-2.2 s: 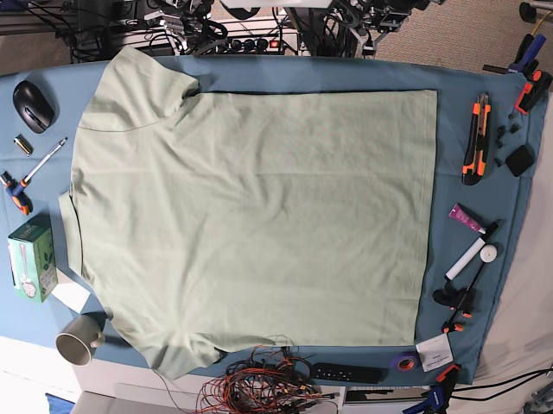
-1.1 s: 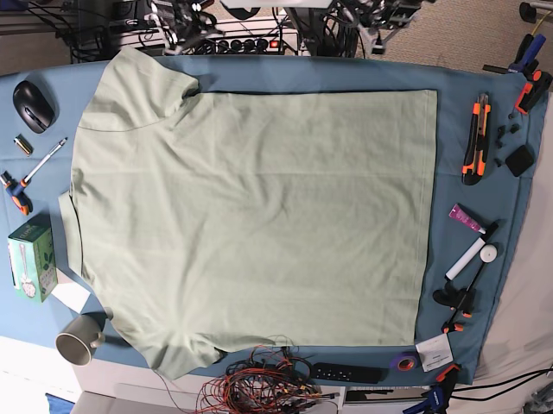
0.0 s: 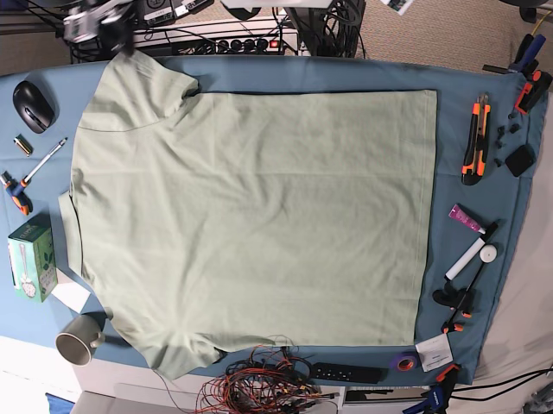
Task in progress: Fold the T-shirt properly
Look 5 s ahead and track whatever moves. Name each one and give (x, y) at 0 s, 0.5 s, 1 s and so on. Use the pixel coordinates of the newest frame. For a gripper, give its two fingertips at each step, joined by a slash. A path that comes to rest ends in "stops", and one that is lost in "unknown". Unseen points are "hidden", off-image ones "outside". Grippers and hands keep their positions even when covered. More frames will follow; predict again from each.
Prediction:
robot's left gripper: outside outside (358, 5)/(357, 5) (359, 21)/(358, 20) (360, 33)/(359, 32) (363, 33)/(362, 32) (367, 44)/(358, 36) (367, 46)/(358, 38) (367, 52)/(358, 43) (373, 58)/(363, 49) (428, 113)/(416, 106)
robot's right gripper: (133, 46)/(133, 46) (61, 83)/(61, 83) (71, 75)/(71, 75) (73, 87)/(69, 84) (77, 103)/(66, 95) (102, 108)/(90, 100) (105, 103)/(98, 94) (114, 83)/(108, 75) (138, 88)/(131, 81) (145, 82)/(145, 82) (152, 81)/(152, 81)

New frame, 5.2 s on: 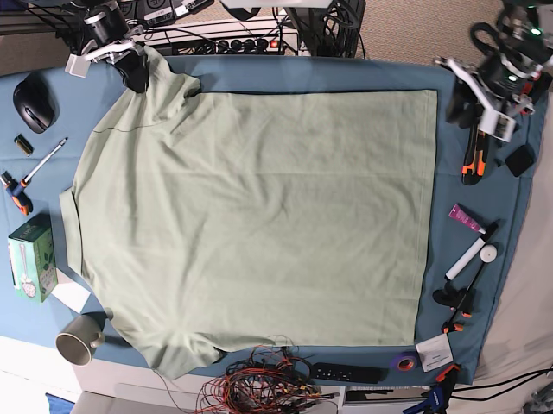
light green T-shirt: (247, 216) (247, 216) (247, 216) (247, 216) (248, 214) (247, 202) (246, 182) (244, 170) (244, 162) (244, 157) (245, 152)
robot's left gripper: (460, 129)/(448, 124) (469, 118)/(461, 116) (444, 114)/(428, 110) (418, 108)/(405, 105) (413, 105)/(412, 105) (416, 83)/(415, 83) (417, 63)/(415, 62) (412, 48)/(411, 47) (422, 39)/(421, 38) (427, 33)/(426, 33) (429, 26)/(427, 25)
robot's right gripper: (152, 81)/(151, 81) (152, 82)/(151, 81) (153, 84)/(152, 84) (153, 84)/(152, 84) (152, 85)/(152, 84) (145, 61)/(144, 61) (147, 23)/(146, 23) (127, 20)/(126, 19) (113, 17)/(112, 17) (115, 14)/(115, 14) (116, 7)/(116, 7)

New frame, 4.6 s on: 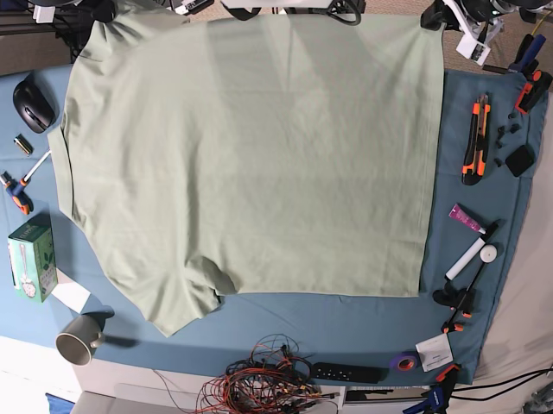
light green T-shirt: (245, 156) (245, 152) (245, 150) (245, 160) (243, 186) stops
robot's left gripper: (427, 31)/(426, 30) (429, 23)/(427, 22) (429, 26)/(428, 25) (426, 62)/(424, 61) (436, 118)/(435, 117) (439, 136)/(437, 135) (440, 138)/(438, 137) (460, 145)/(434, 136) (459, 143)/(434, 134) stops
robot's right gripper: (115, 12)/(115, 12) (116, 3)/(116, 3) outside (109, 61)/(108, 61) (106, 129)/(104, 129) (115, 149)/(114, 149) (114, 151)/(112, 150) (118, 156)/(101, 154) (71, 140)/(59, 133) (85, 104)/(75, 95) (84, 101)/(74, 91)

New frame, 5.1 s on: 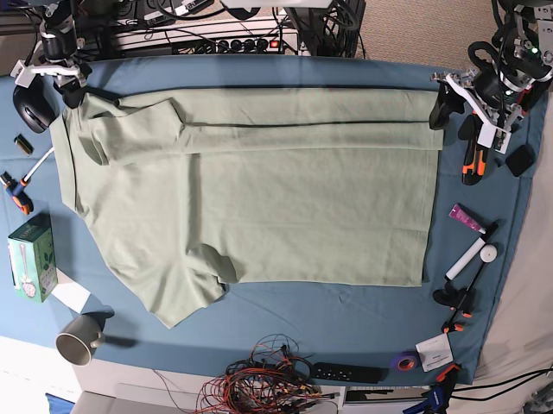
light green T-shirt: (243, 191) (243, 191) (243, 191) (243, 191) (243, 191) (243, 191) (243, 191) (244, 189) (250, 185) (255, 177) (259, 170)
robot's left gripper: (460, 141)/(434, 131) (460, 139)/(434, 129) (461, 139)/(435, 129) (461, 116)/(439, 113) (433, 107)/(414, 104) (425, 105)/(412, 102) (436, 106)/(433, 105) (437, 103)/(435, 103) (453, 98)/(451, 97) (458, 89)/(456, 89) (466, 83)/(464, 82)
robot's right gripper: (84, 103)/(74, 93) (77, 114)/(71, 103) (88, 101)/(85, 95) (92, 96)/(91, 95) (92, 96)/(91, 95) (92, 96)/(91, 95) (92, 96)/(91, 95) (95, 96)/(95, 95) (97, 89)/(96, 89) (94, 78)/(93, 78) (95, 67)/(94, 67)

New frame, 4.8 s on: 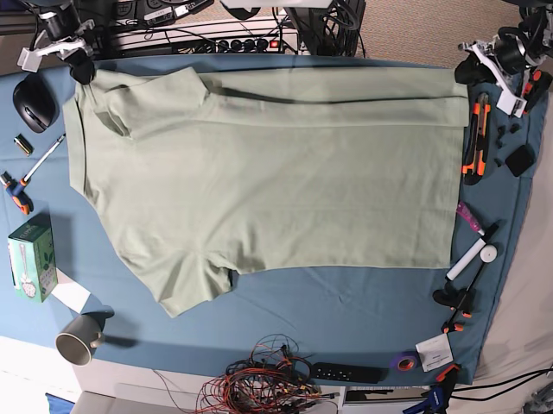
robot's left gripper: (464, 84)/(462, 84) (468, 83)/(466, 82) (474, 89)/(459, 85) (507, 100)/(491, 97) (519, 167)/(501, 161) (470, 211)/(450, 200) (467, 201)/(448, 191) (466, 196)/(447, 187) (466, 197)/(447, 187) (462, 197)/(442, 188) (494, 270)/(479, 273)
robot's right gripper: (94, 76)/(93, 75) (95, 61)/(95, 61) (94, 67)/(86, 62) (68, 66)/(59, 59) (35, 144)/(17, 142) (113, 219)/(95, 218) (103, 291)/(92, 283) (144, 259)/(130, 257) (154, 258)/(141, 256) (150, 254)/(150, 254) (150, 252)/(150, 252)

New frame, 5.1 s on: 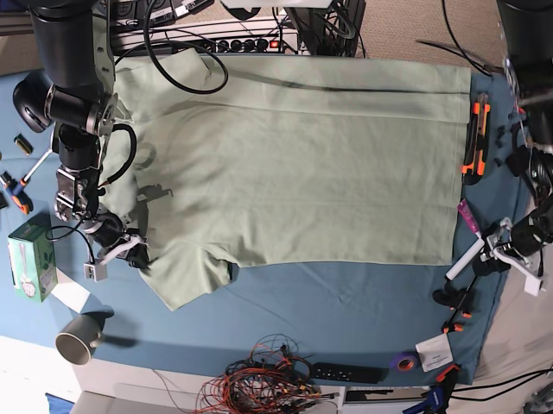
light green T-shirt: (260, 165) (260, 165) (260, 165) (259, 161) (257, 158) (259, 148) (260, 139) (261, 132) (261, 130) (261, 129) (261, 123)
robot's left gripper: (492, 271)/(479, 276) (450, 258)/(439, 266) (435, 266)/(435, 266) (442, 261)/(441, 261) (445, 228)/(445, 228) (460, 204)/(459, 204) (456, 185)/(456, 185) stops
robot's right gripper: (150, 251)/(150, 251) (150, 251)/(149, 251) (150, 251)/(149, 251) (133, 249)/(132, 249) (132, 235)/(131, 236) (119, 198)/(118, 198) (116, 172)/(116, 172) (120, 157)/(119, 157) (121, 153)/(120, 153) (118, 145)/(117, 145) (108, 140)/(107, 140)

